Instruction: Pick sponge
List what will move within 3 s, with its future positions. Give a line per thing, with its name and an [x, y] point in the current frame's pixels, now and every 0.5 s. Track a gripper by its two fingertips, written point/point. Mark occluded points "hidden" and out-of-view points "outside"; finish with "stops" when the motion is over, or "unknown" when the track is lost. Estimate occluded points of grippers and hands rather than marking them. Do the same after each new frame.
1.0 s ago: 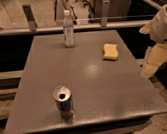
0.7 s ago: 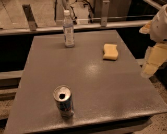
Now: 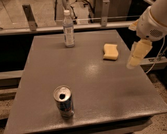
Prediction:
yellow sponge: [111, 52] [111, 52] [111, 52] [111, 52] [110, 51] [110, 48] [112, 40]
robot gripper: [130, 67]/[130, 28] [117, 60]/[121, 30] [112, 59]/[118, 34] [108, 60]/[115, 41] [107, 57]/[111, 44] [107, 53]/[111, 42] [110, 45]/[112, 34]

